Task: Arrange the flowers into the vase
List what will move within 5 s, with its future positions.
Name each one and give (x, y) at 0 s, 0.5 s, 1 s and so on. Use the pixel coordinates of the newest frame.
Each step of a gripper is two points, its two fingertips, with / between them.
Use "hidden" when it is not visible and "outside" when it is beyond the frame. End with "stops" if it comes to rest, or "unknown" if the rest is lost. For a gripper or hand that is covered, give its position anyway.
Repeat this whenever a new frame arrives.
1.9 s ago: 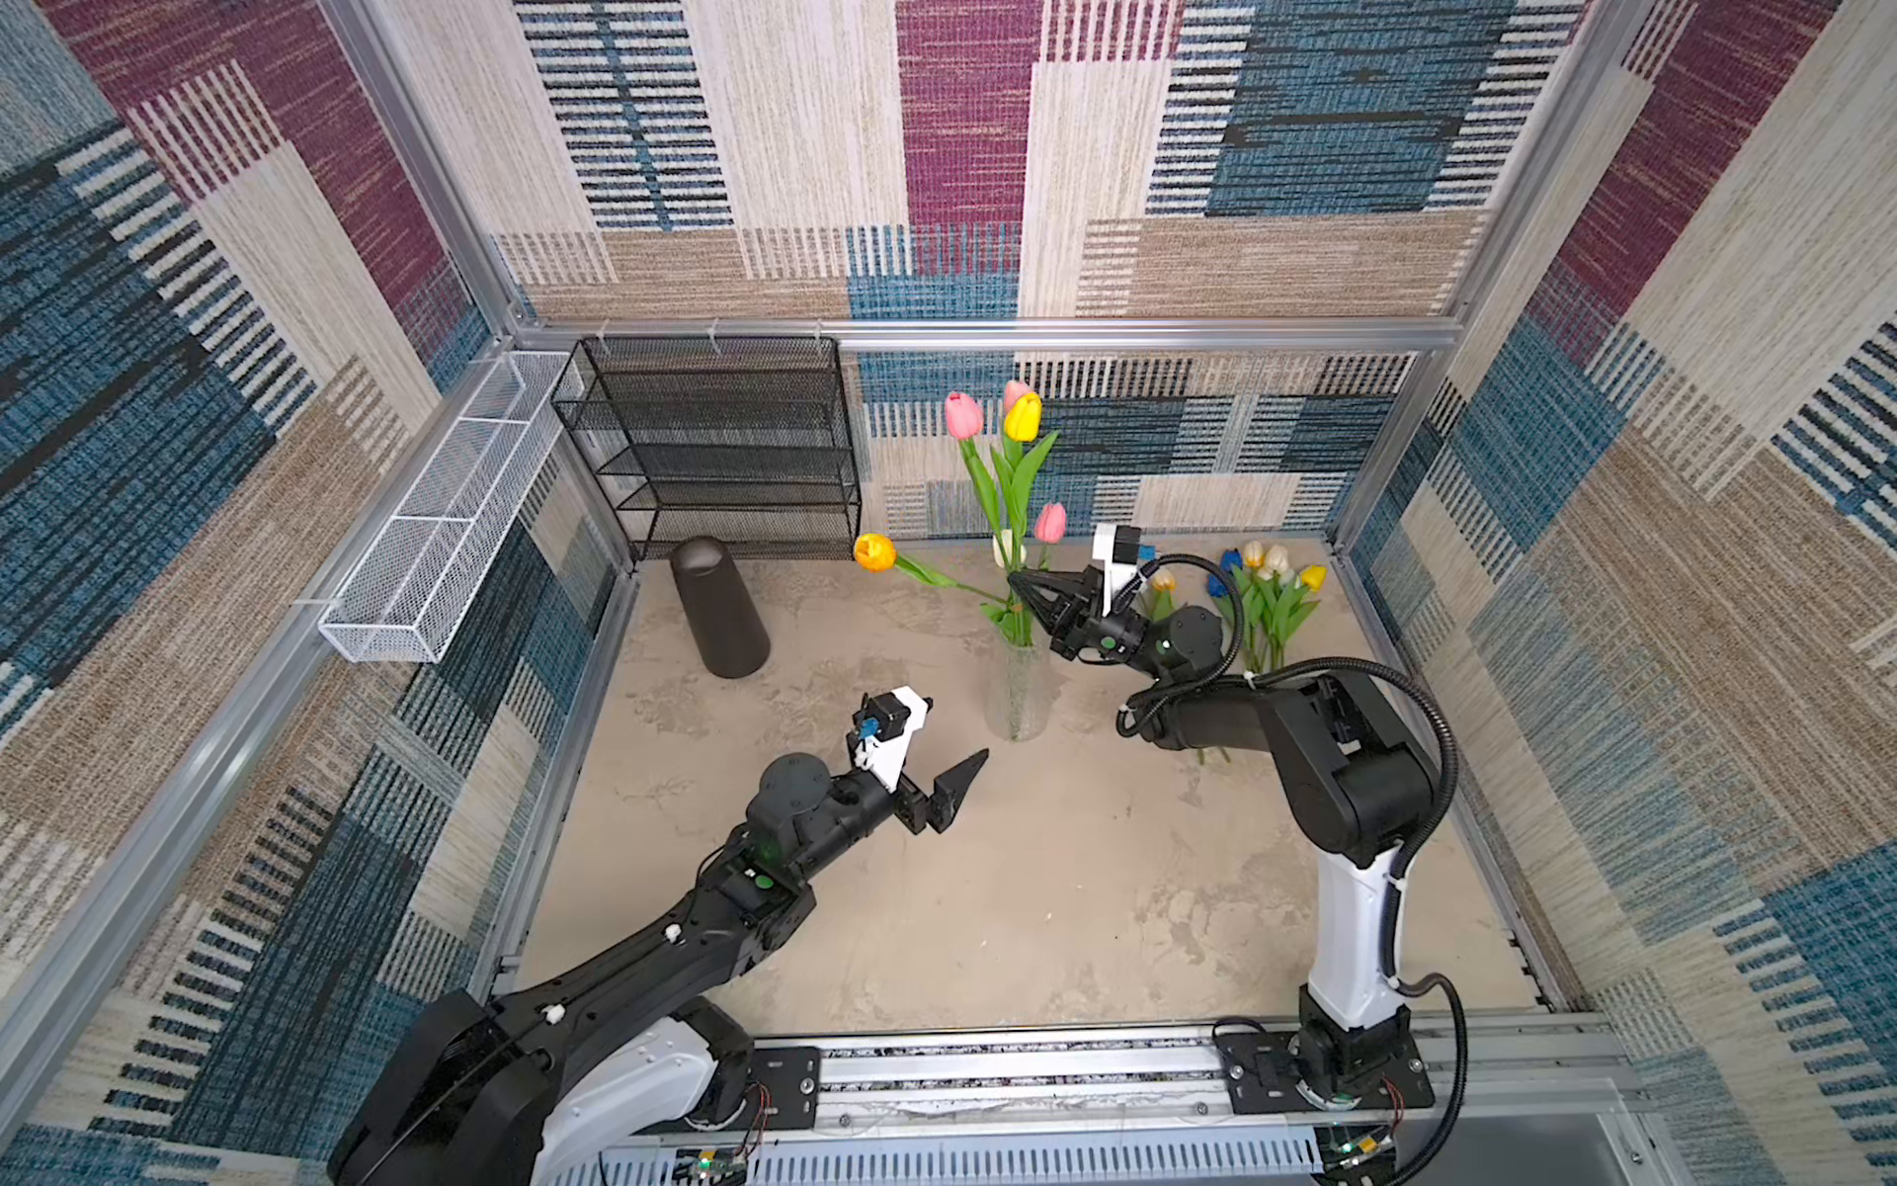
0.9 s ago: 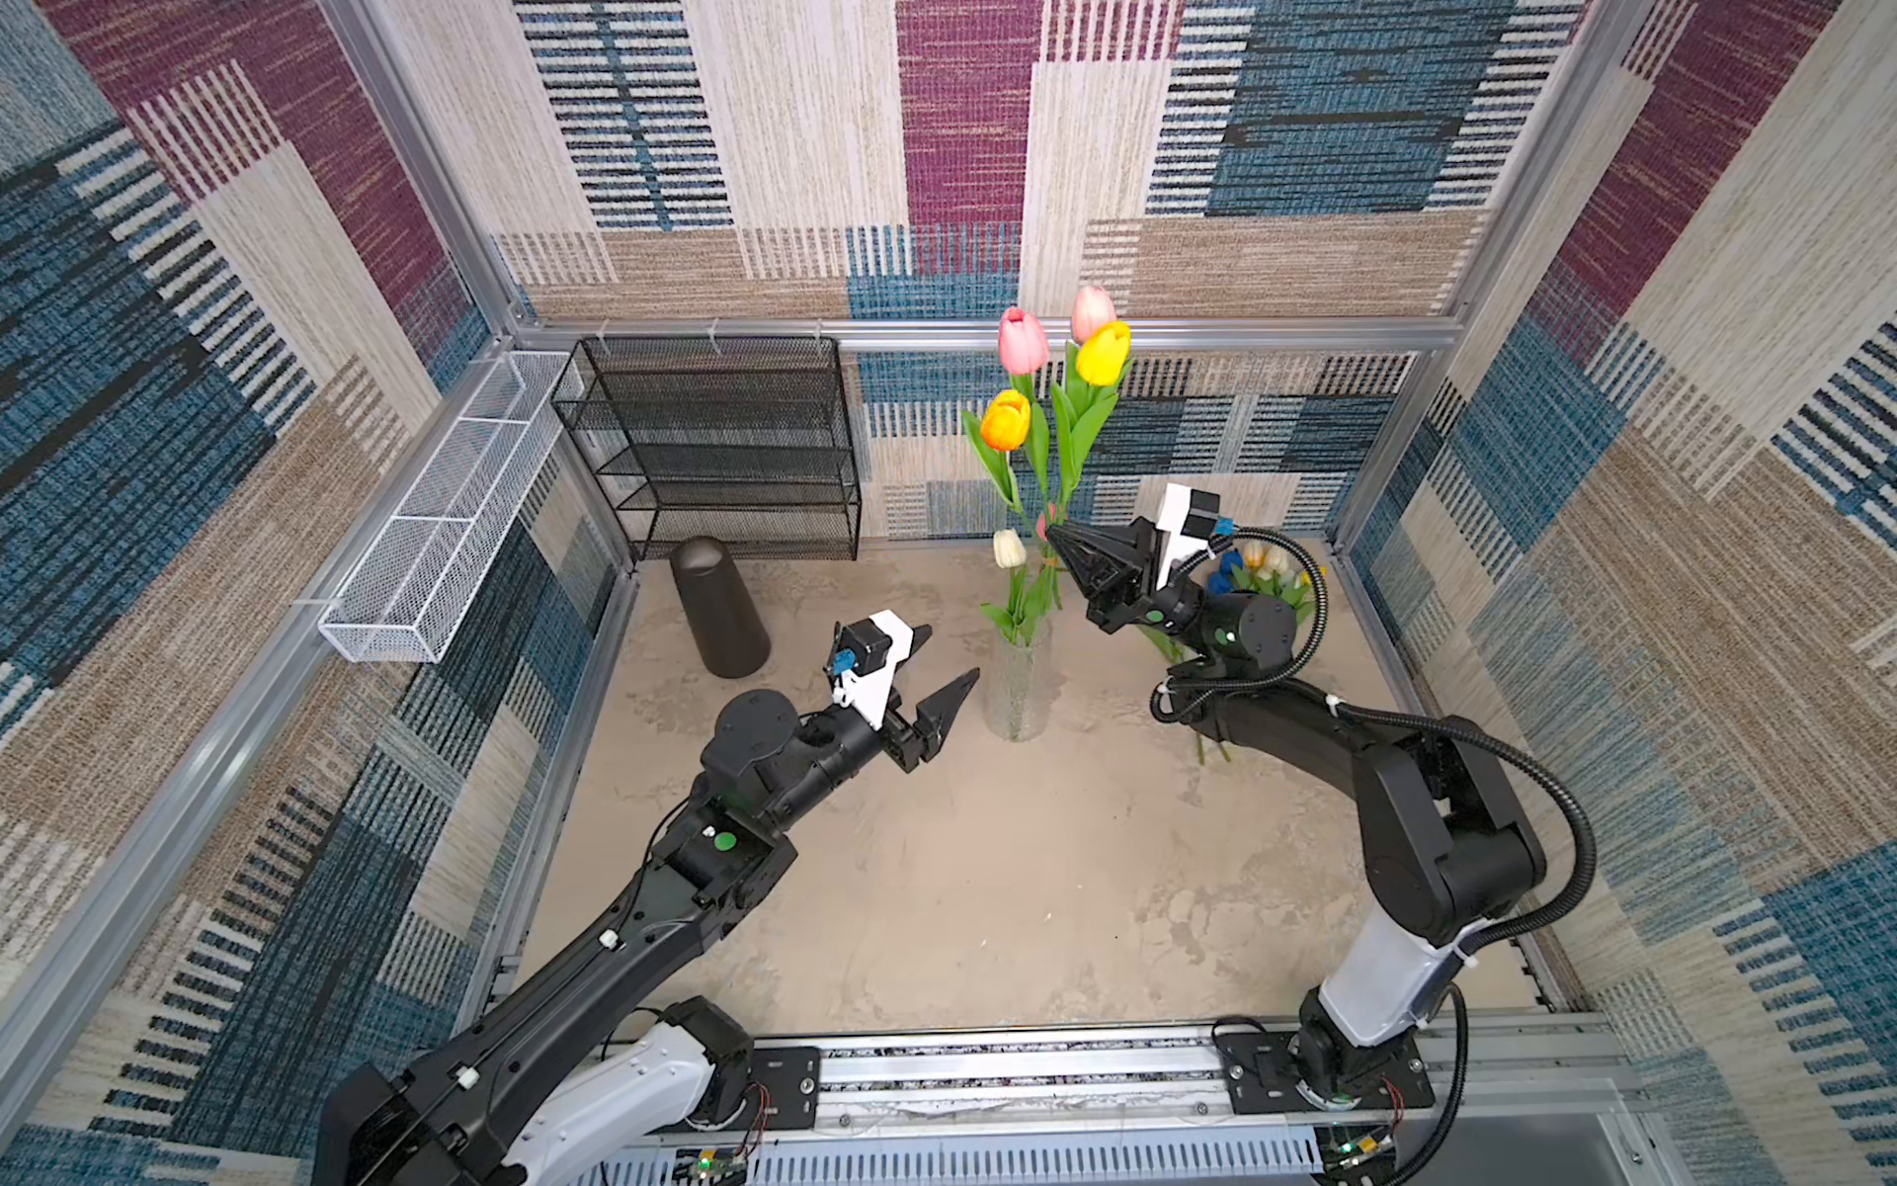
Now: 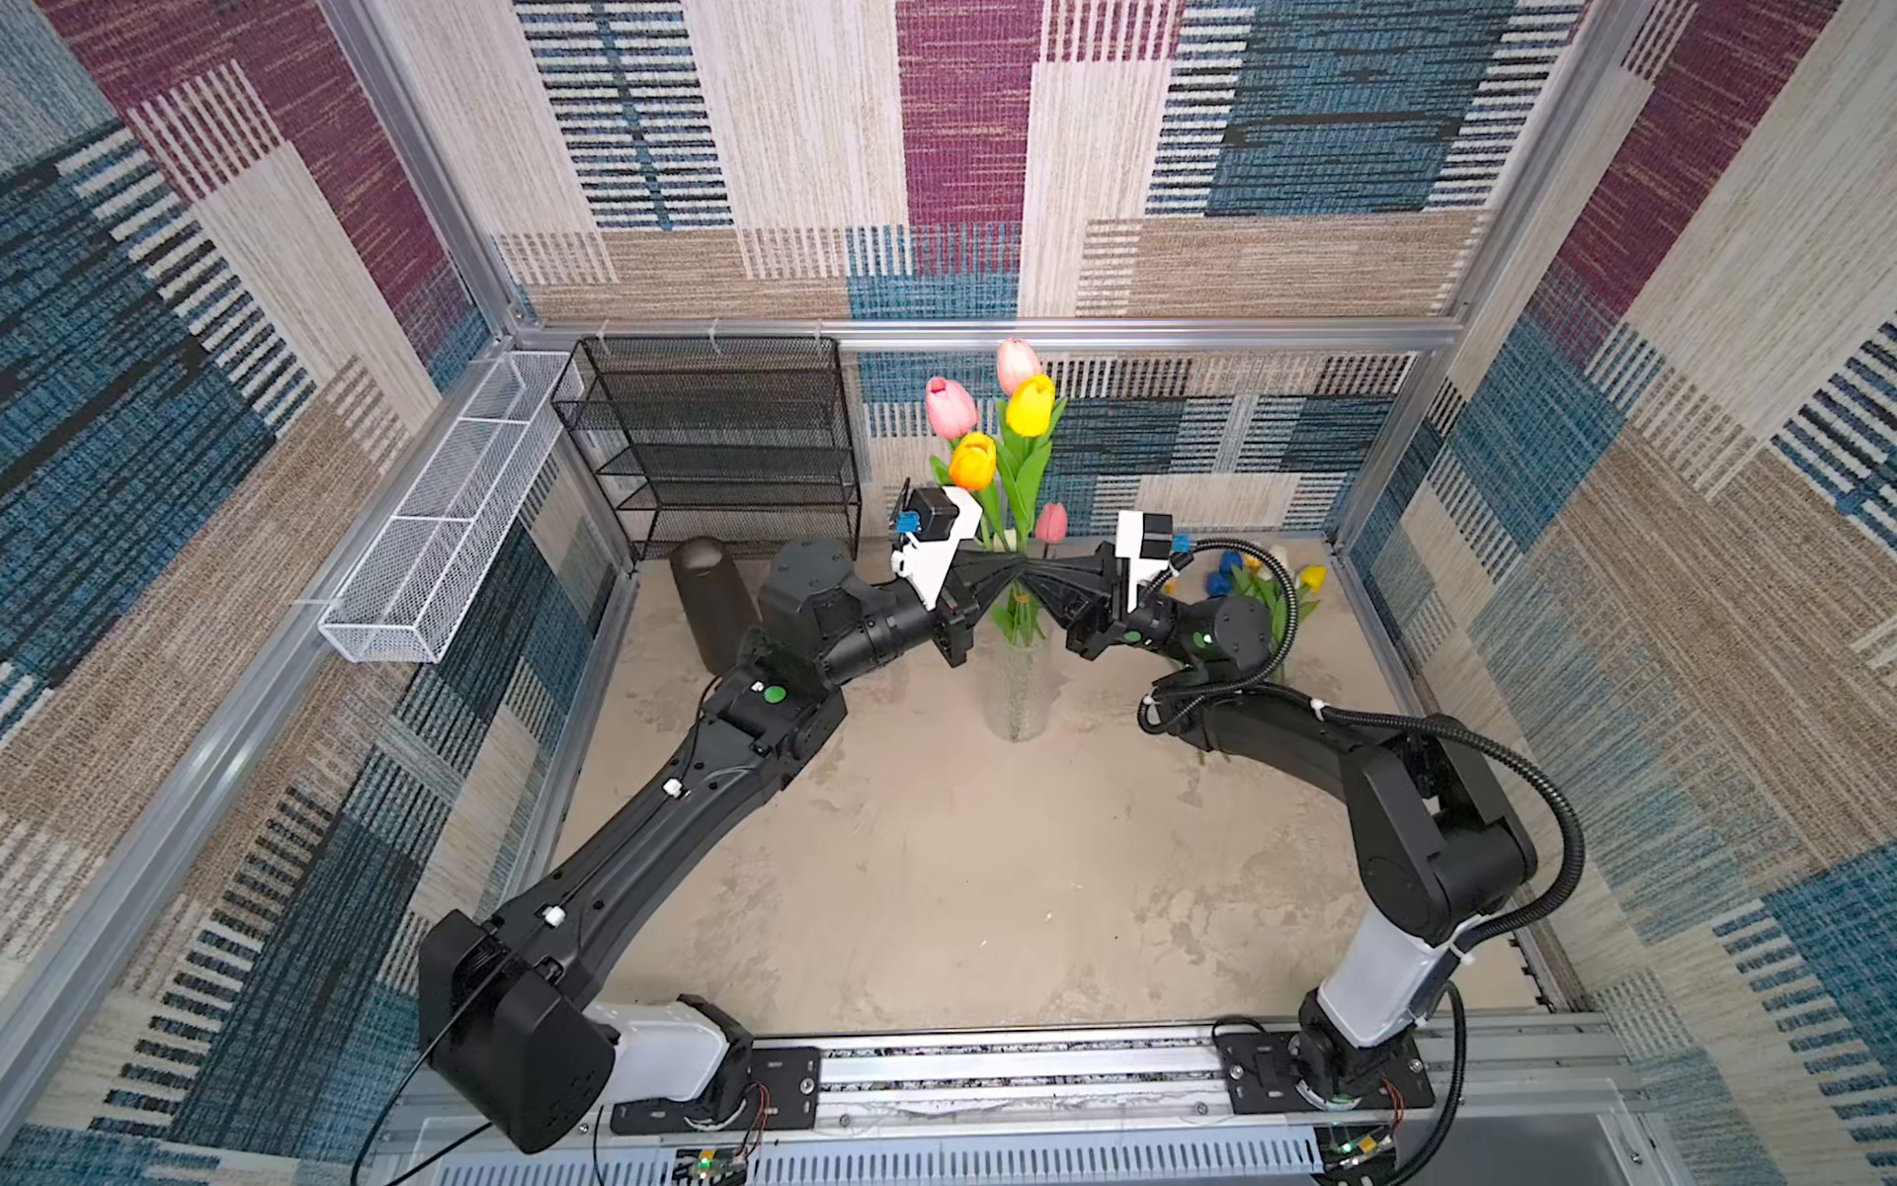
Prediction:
bunch of pink, yellow and orange tulips: (1002, 474) (970, 489) (956, 496) (973, 486) (983, 512) (984, 524) (989, 517) (997, 502) (1013, 479) (1030, 479) (1036, 492)
robot's left gripper: (1022, 559)/(1024, 561) (1020, 563)/(1031, 576) (1029, 562)/(1031, 565) (999, 593)/(1025, 629) (956, 585)/(1007, 643) (1005, 545)/(1036, 604) (1028, 554)/(1044, 584) (1039, 556)/(1042, 561) (1055, 520)/(1059, 524) stops
robot's right gripper: (1017, 568)/(1018, 565) (999, 587)/(999, 584) (997, 596)/(997, 593) (1013, 579)/(1014, 577) (1018, 599)/(1019, 596) (1013, 611)/(1013, 608) (1002, 606)/(1003, 603) (998, 604)/(1002, 587) (1084, 659)/(1109, 615) (1165, 659)/(1205, 625) (1154, 665)/(1192, 628)

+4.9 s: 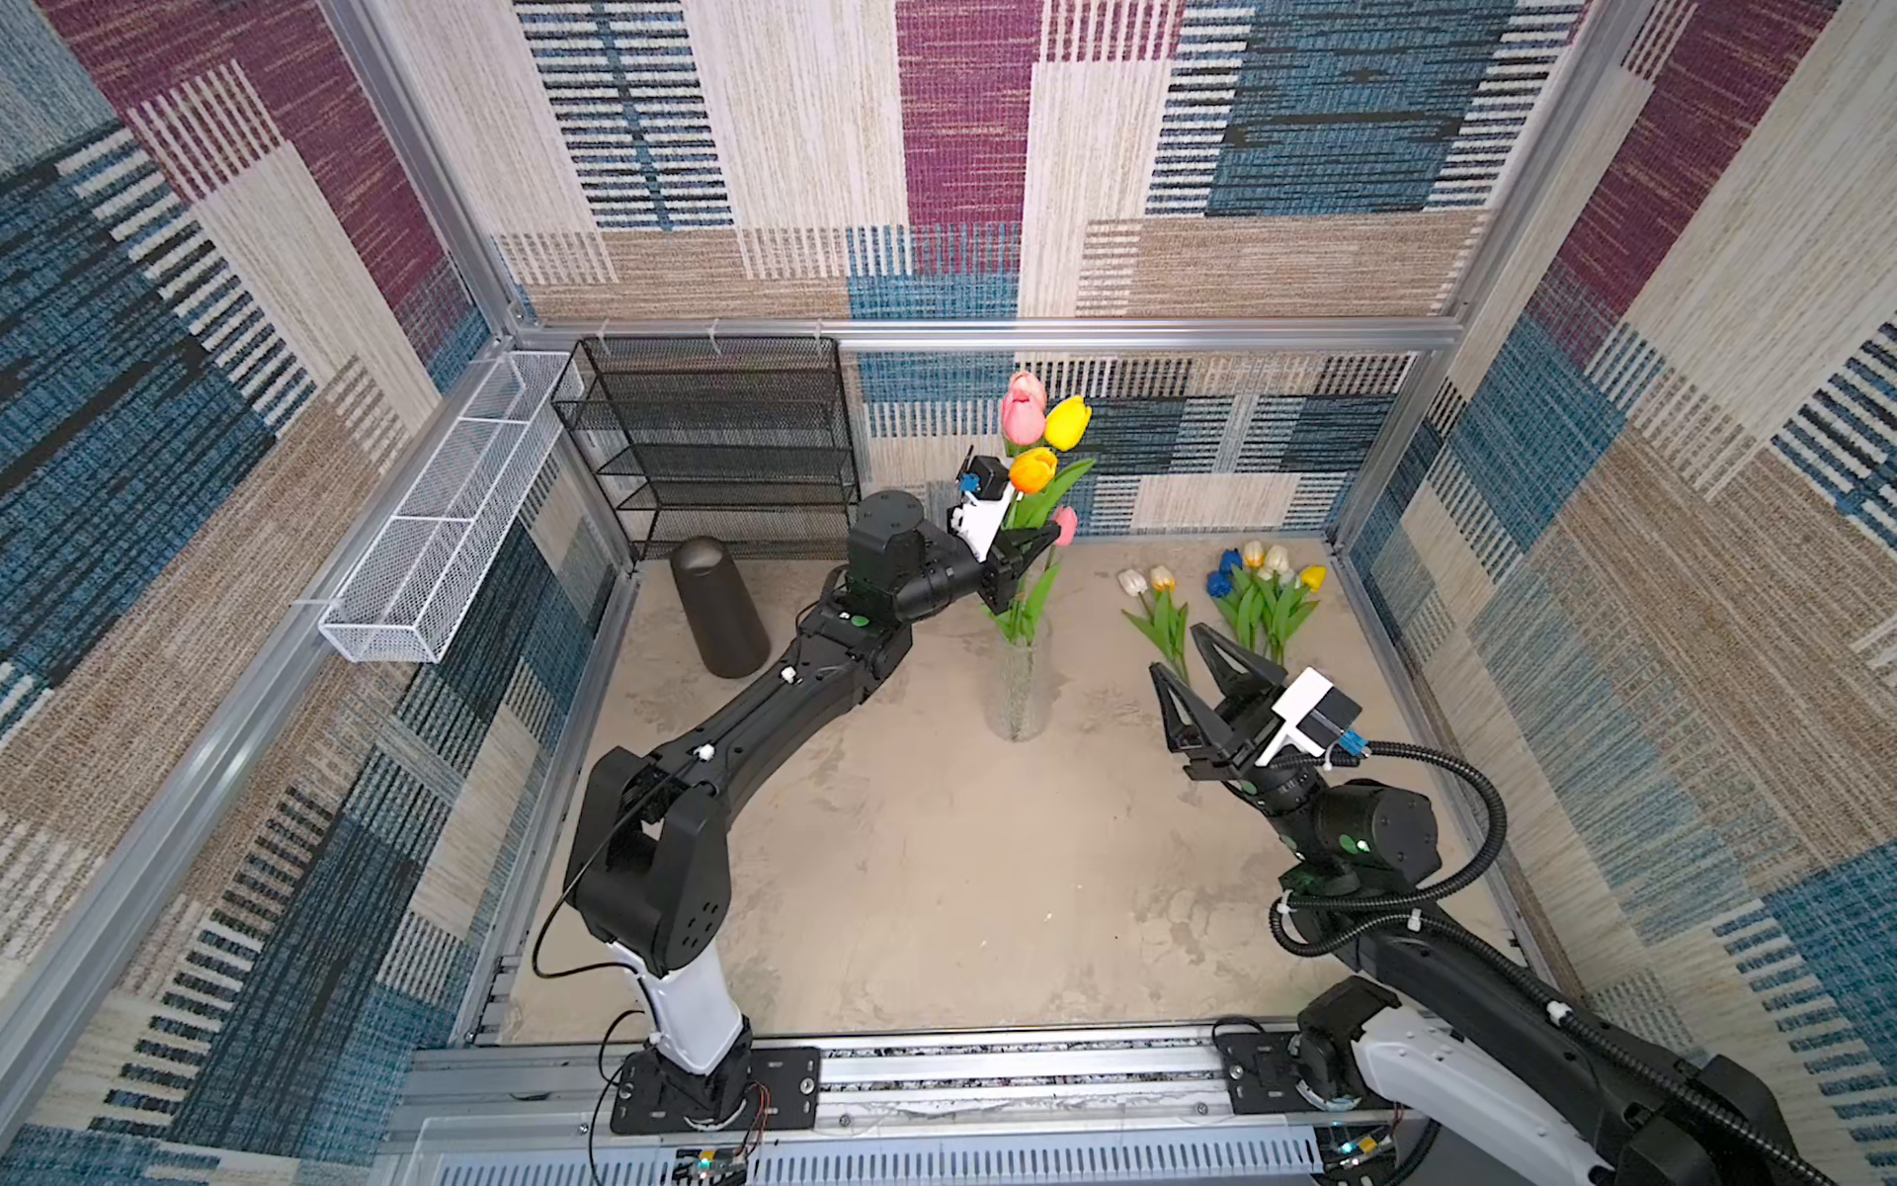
bunch of pink, yellow and orange tulips: (1034, 492) (1042, 490) (1055, 504) (1064, 516) (1073, 528) (1085, 581) stops
robot's left gripper: (1056, 527)/(1060, 531) (1064, 517)/(1067, 521) (1076, 535)/(1079, 539) (1089, 547)/(1092, 551) (1089, 549)/(1100, 570) (1060, 537)/(1081, 574) (991, 551)/(1024, 596) (939, 692)/(978, 729) stops
robot's right gripper: (1156, 664)/(1194, 628) (1152, 663)/(1189, 627) (1152, 663)/(1189, 627) (1145, 664)/(1183, 627) (1138, 662)/(1176, 624) (1130, 647)/(1169, 610) (1192, 549)/(1226, 540) (1183, 609)/(1201, 614) (1165, 648)/(1178, 651) (1173, 637)/(1175, 638) (1171, 633)/(1191, 638)

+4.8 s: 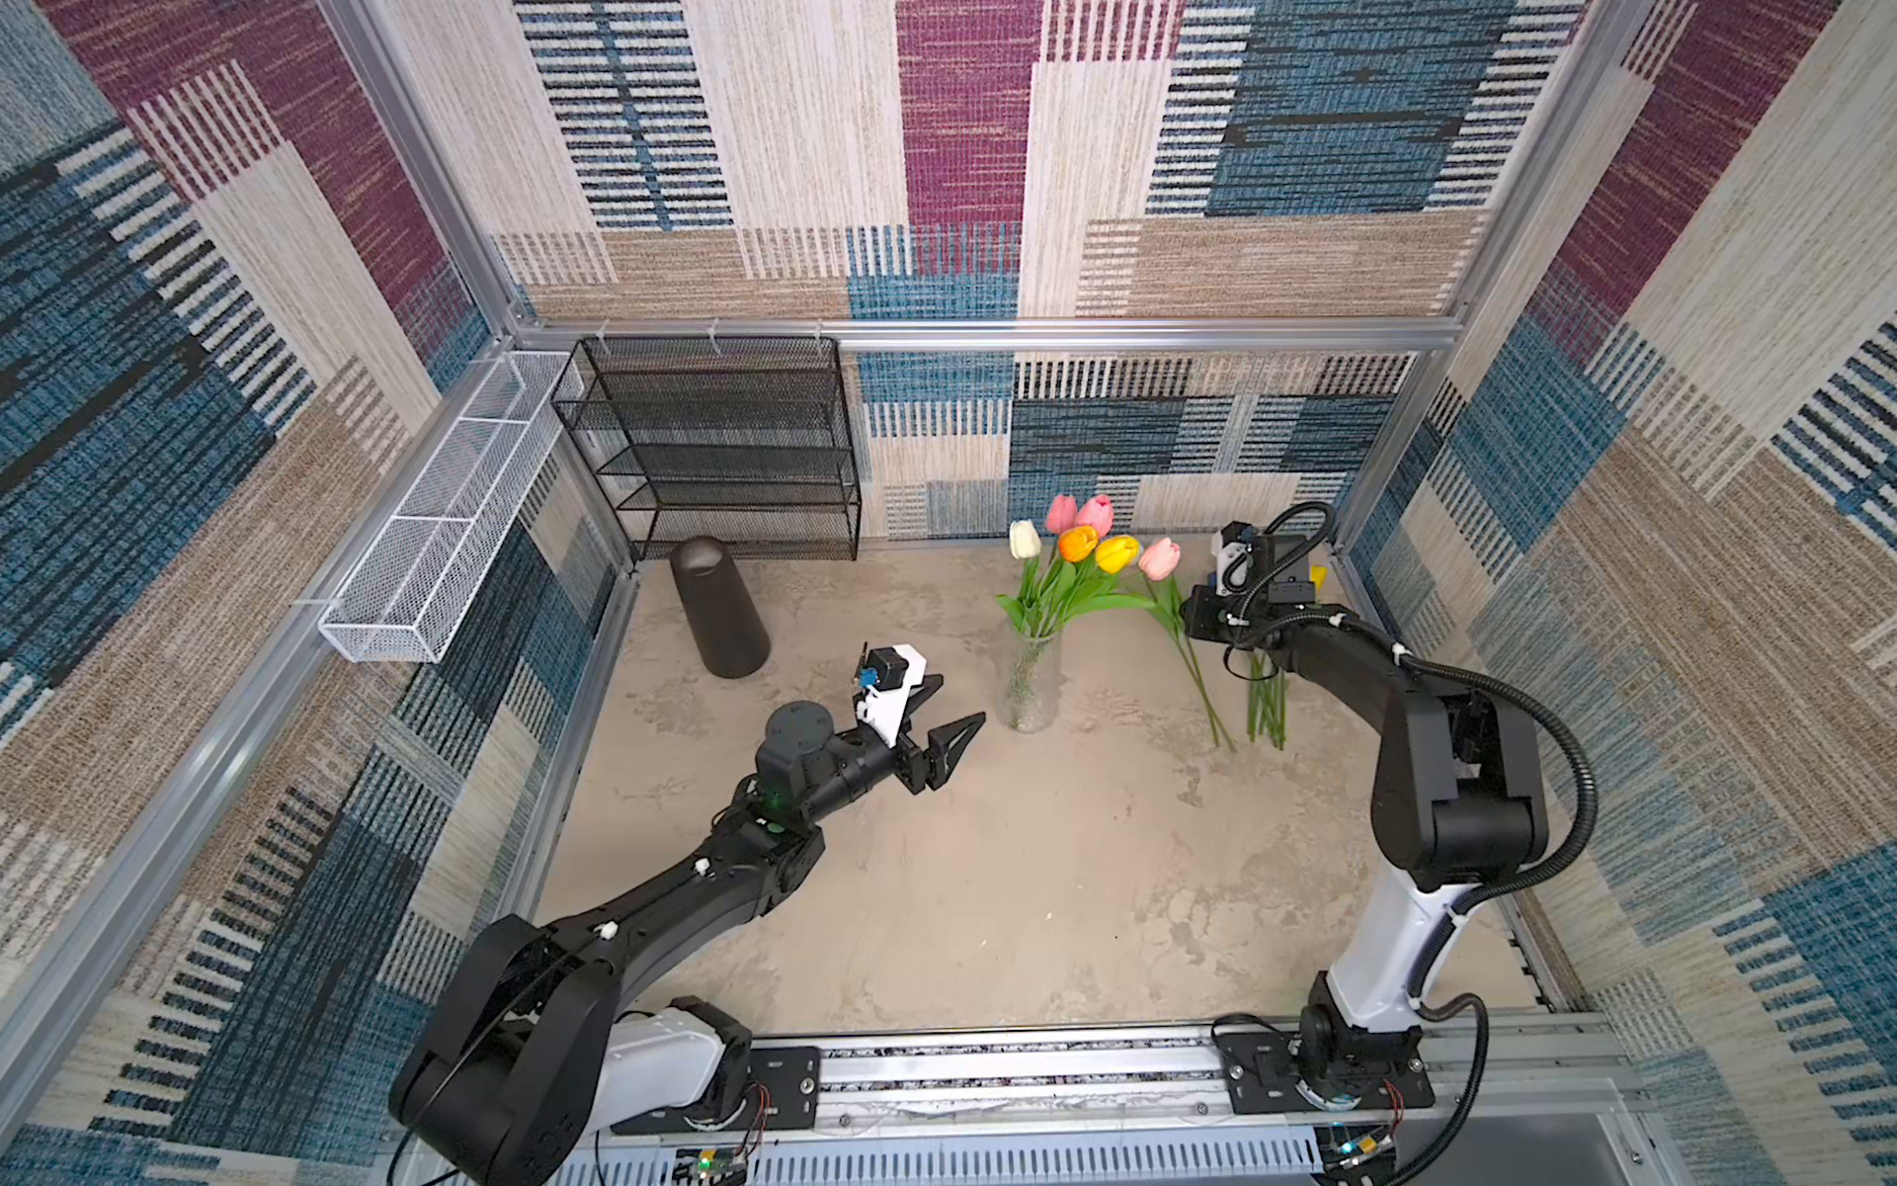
cream tulip: (1186, 637) (1191, 628) (1195, 618) (1200, 608) (1141, 567) (1082, 527) (1044, 526) (1037, 519) (1031, 525) (1029, 563) (1043, 652)
robot's left gripper: (943, 681)/(984, 718) (945, 687)/(985, 723) (949, 686)/(988, 722) (941, 679)/(982, 717) (915, 674)/(961, 710) (898, 681)/(946, 719) stops
robot's right gripper: (1180, 610)/(1192, 612) (1159, 657)/(1180, 661) (1172, 661)/(1177, 663) (1197, 615)/(1199, 615) (1213, 562)/(1215, 561) (1063, 545)/(1065, 543) (1042, 544)/(1044, 542) (1035, 538)/(1037, 536) (1031, 544)/(1033, 542) (1031, 587)/(1032, 585) (1026, 606)/(1047, 587)

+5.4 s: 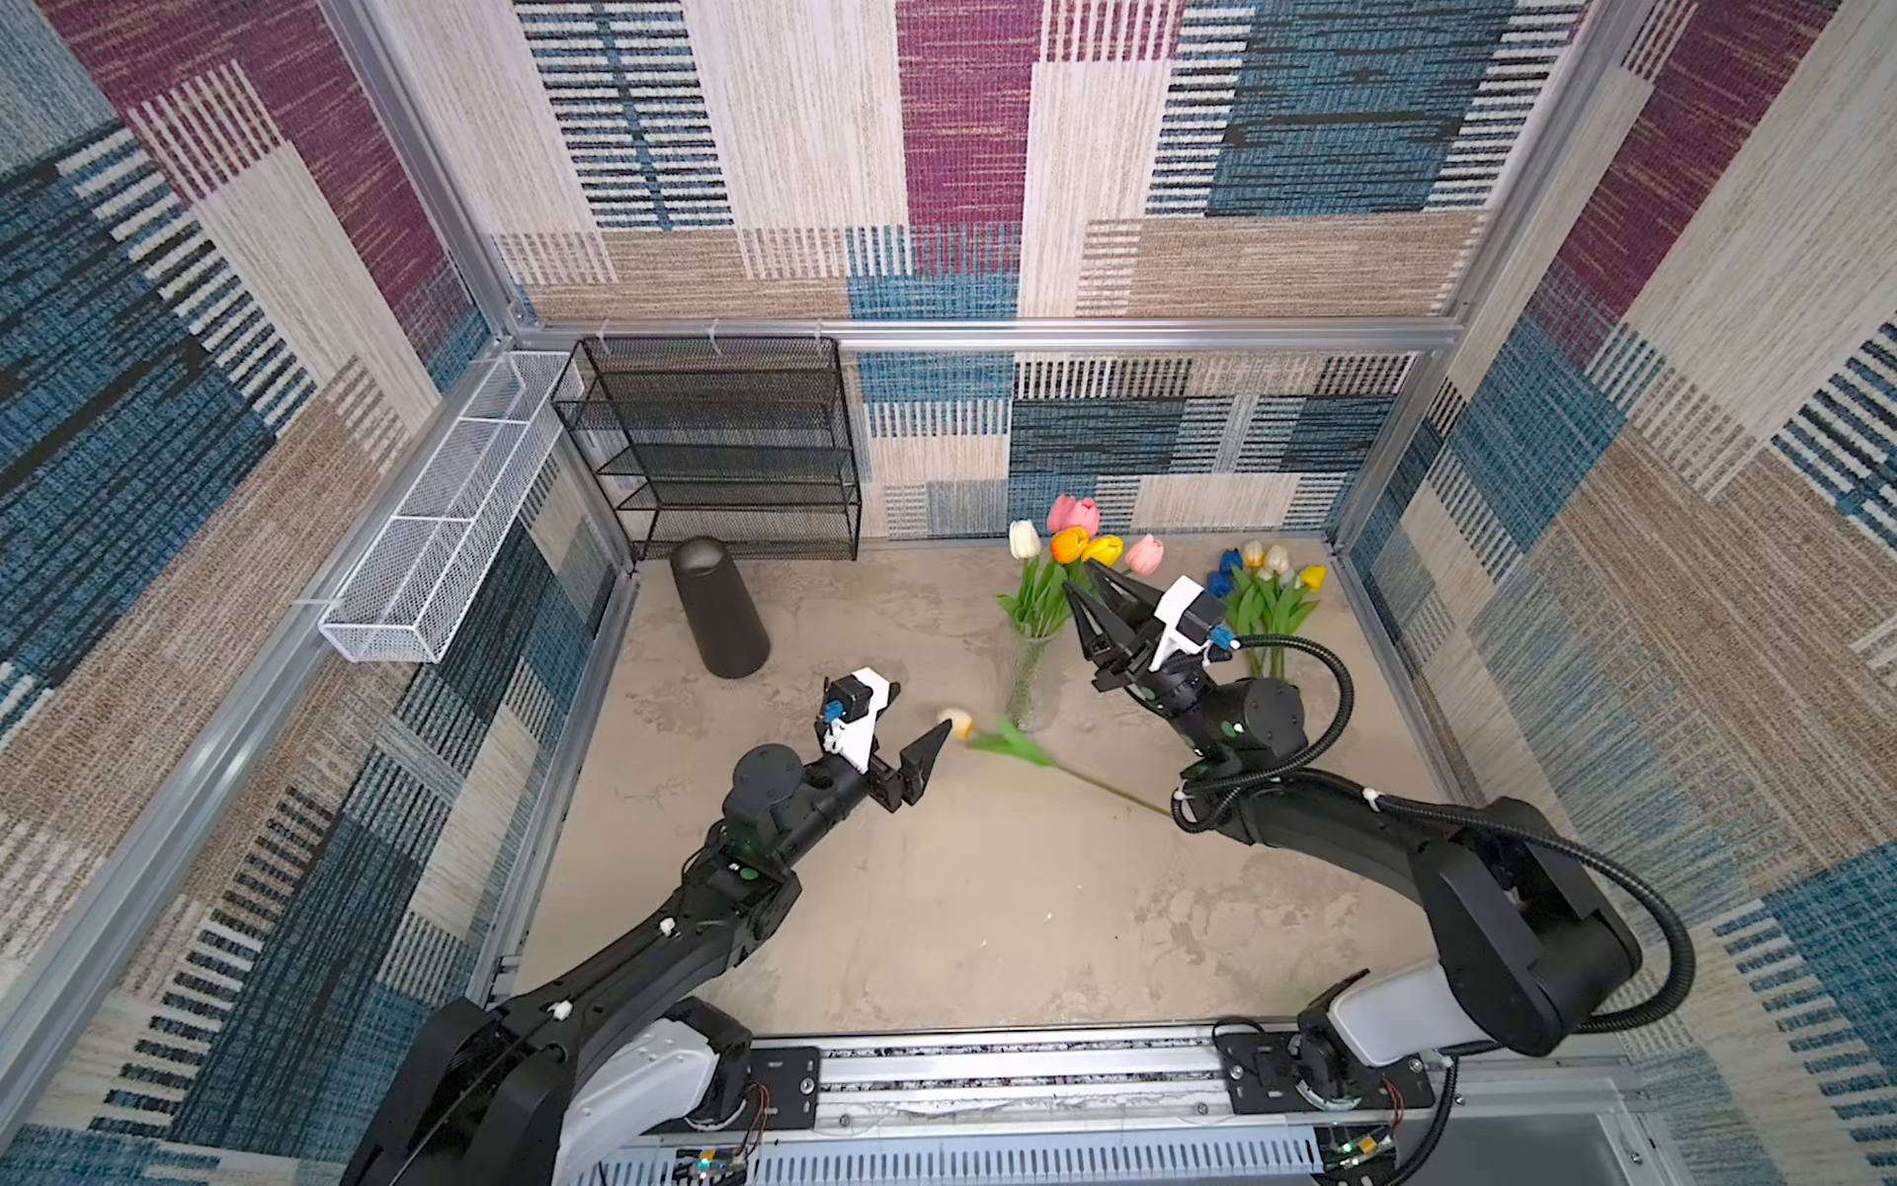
cream tulip: (1040, 756) (1046, 756) (1046, 750) (1046, 745) (1034, 757) (1019, 776) (1014, 785) (966, 688) (988, 569) (1015, 500) (1015, 504)
robot's left gripper: (899, 687)/(949, 723) (882, 717)/(933, 754) (850, 752)/(905, 782) (851, 751)/(906, 782) (855, 745)/(910, 777) (855, 744)/(910, 776) (854, 744)/(909, 776) (845, 739)/(903, 770) (831, 716)/(892, 743) stops
robot's right gripper: (1067, 582)/(1087, 563) (1002, 703)/(1025, 678) (1060, 789)/(1093, 769) (1072, 758)/(1106, 738) (1074, 766)/(1093, 755) (1023, 807)/(1041, 794) (1020, 804)/(1028, 798) (991, 738)/(992, 737) (989, 553)/(991, 551) (1017, 511)/(1019, 509) (1014, 523)/(1016, 521)

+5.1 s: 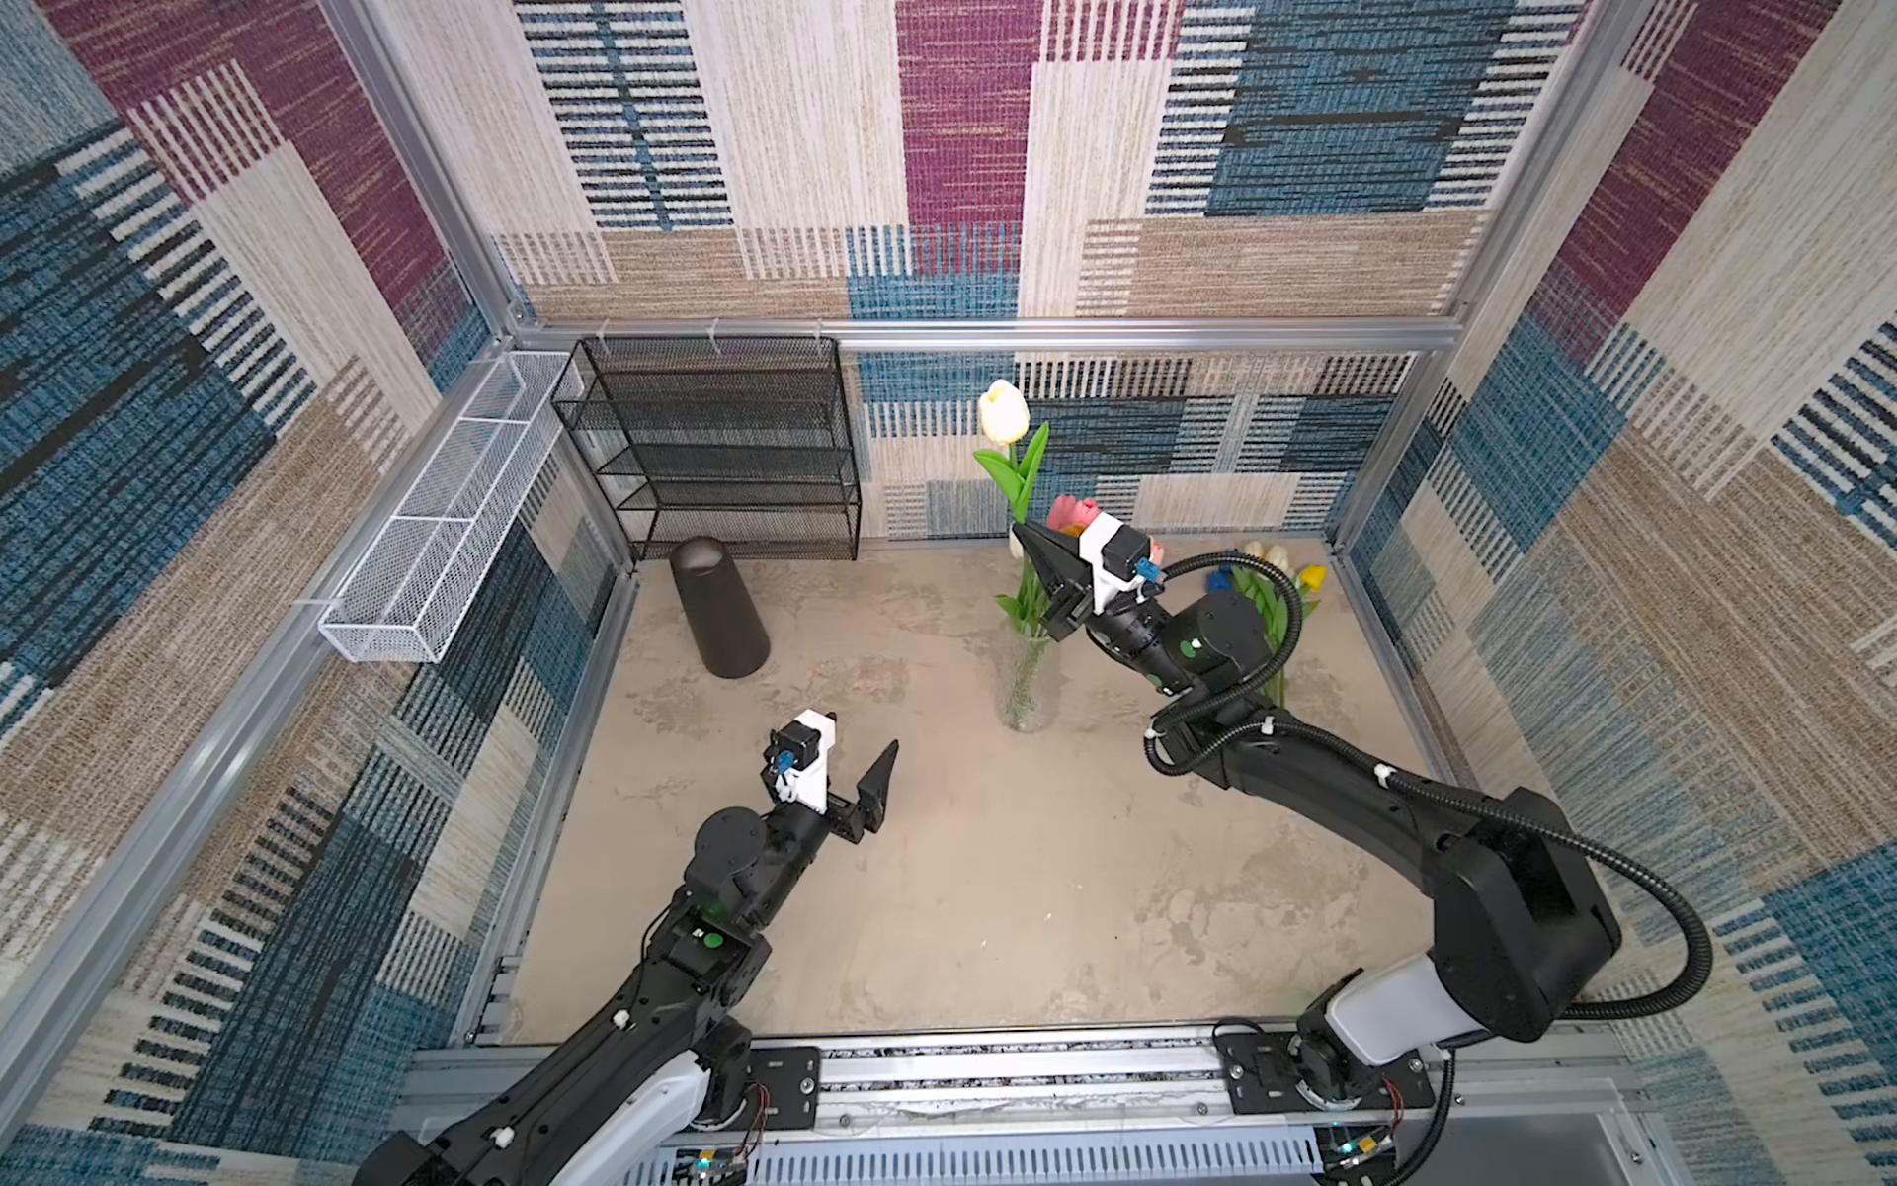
cream tulip: (1014, 504) (1017, 540) (1020, 531) (1015, 565) (1016, 589) (1028, 617) stops
robot's left gripper: (834, 716)/(895, 743) (836, 717)/(896, 744) (838, 717)/(898, 745) (838, 715)/(898, 743) (840, 713)/(900, 742) (861, 679)/(920, 712) (910, 671)/(963, 716) (924, 684)/(973, 732) (964, 665)/(1016, 713) (1008, 615)/(1058, 660) (1031, 615)/(1063, 646)
robot's right gripper: (1017, 525)/(1019, 523) (1019, 567)/(1020, 566) (1021, 549)/(1023, 548) (1018, 586)/(1020, 584) (1020, 612)/(1022, 611) (1036, 618)/(1065, 593) (1145, 565)/(1184, 550) (1168, 665)/(1197, 666) (1152, 664)/(1190, 666) (1168, 655)/(1210, 651) (1190, 642)/(1238, 639)

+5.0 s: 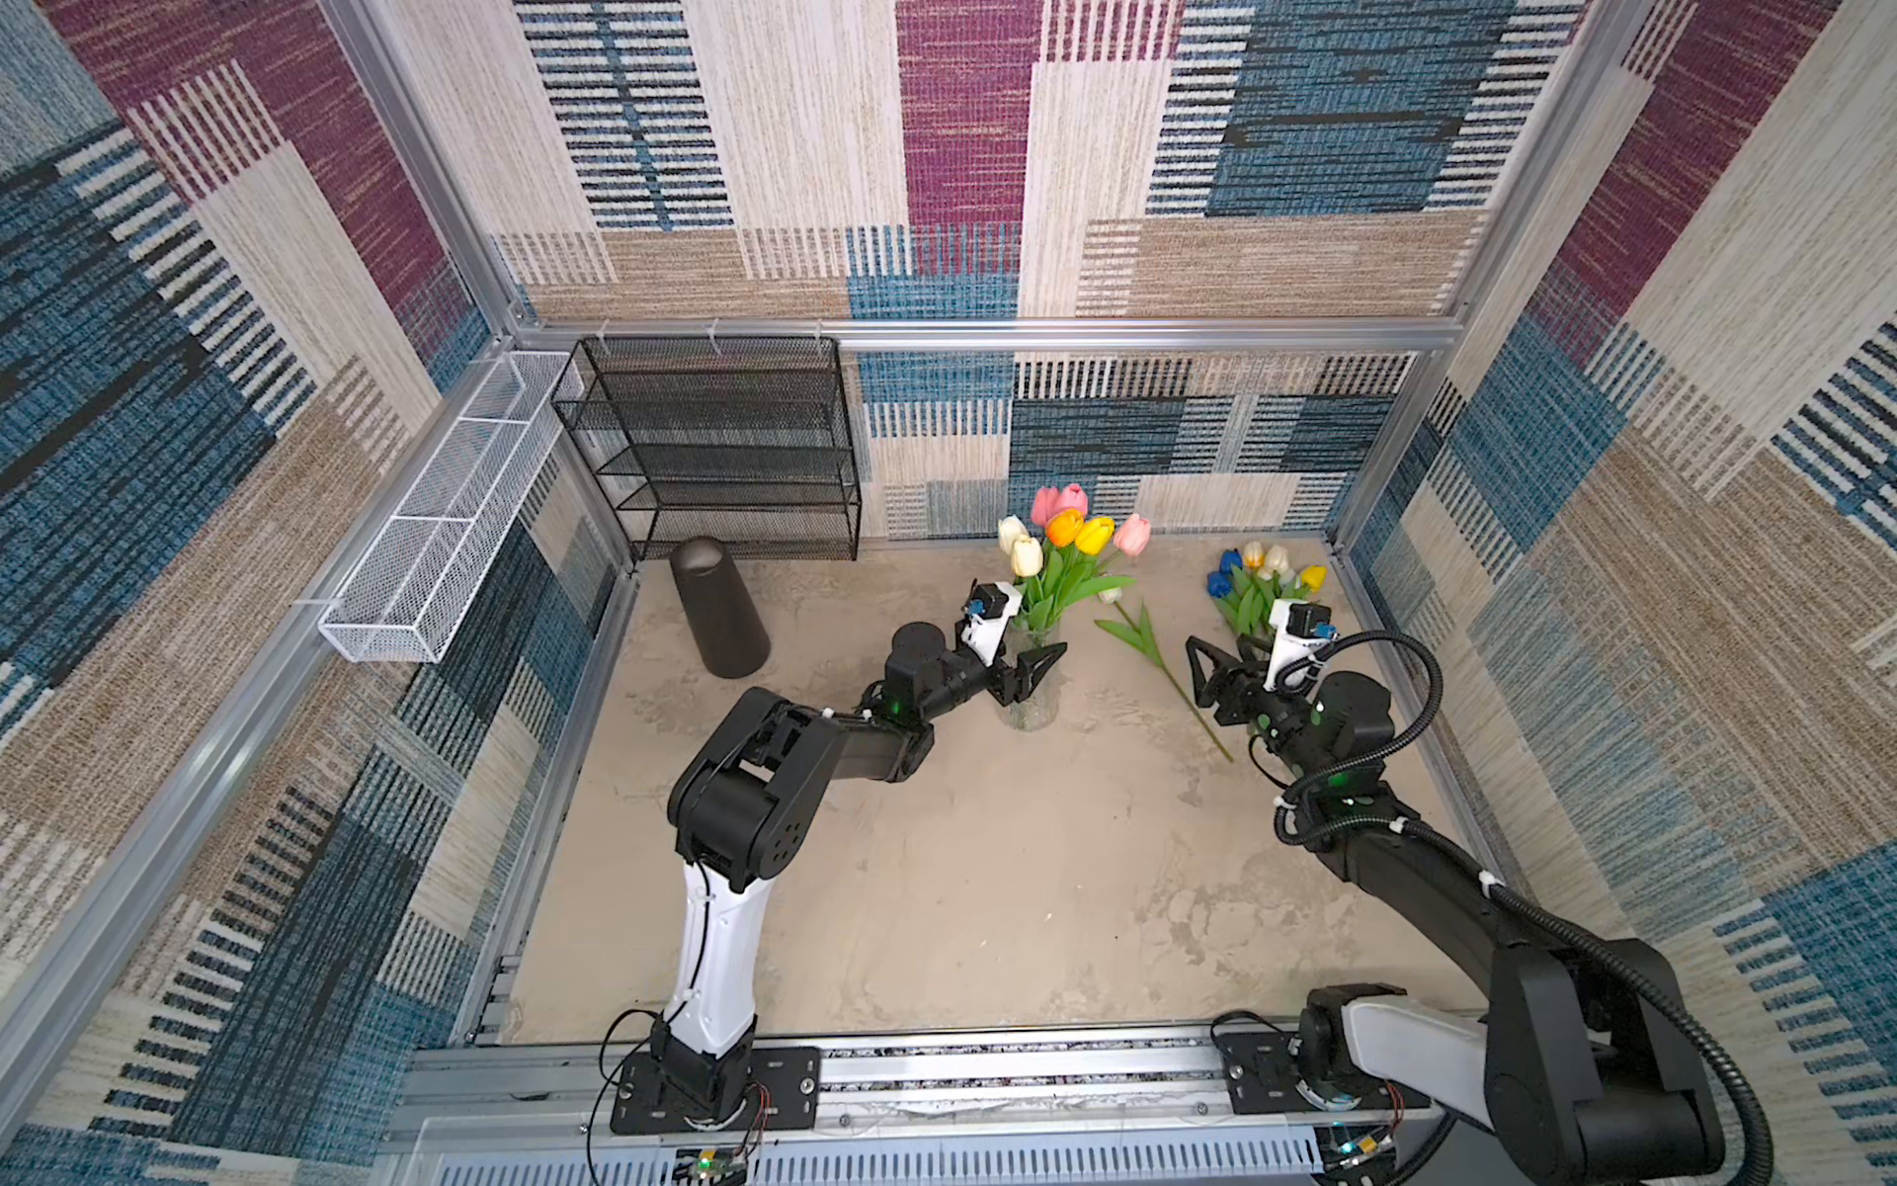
bunch of pink, yellow and orange tulips: (1067, 569) (1052, 525) (1034, 476) (1024, 458) stops
cream tulip: (1029, 605) (1017, 560) (1000, 509) (994, 492) stops
clear glass vase: (1029, 673) (1014, 626) (995, 567) (990, 550) stops
dark tapered vase: (717, 608) (717, 608) (717, 608) (717, 608) (717, 608) (718, 608) (719, 608) (720, 608) (718, 606) (836, 650) (974, 718)
robot's left gripper: (1031, 615)/(1063, 646) (1012, 566)/(1047, 596) (993, 503)/(1027, 530) (986, 493)/(1026, 524) (967, 501)/(1014, 536) (880, 567)/(942, 603) (639, 630)/(723, 626) (661, 573)/(737, 576) (685, 560)/(740, 564) (780, 595)/(839, 611) (983, 657)/(1030, 702)
robot's right gripper: (1190, 642)/(1238, 639) (1201, 647)/(1250, 644) (1201, 648)/(1251, 644) (1199, 642)/(1248, 638) (1202, 639)/(1253, 633) (1175, 654)/(1227, 638) (1086, 707)/(1131, 662) (1089, 705)/(1136, 657) (1093, 695)/(1142, 648) (1151, 579)/(1186, 575) (1130, 603)/(1152, 599)

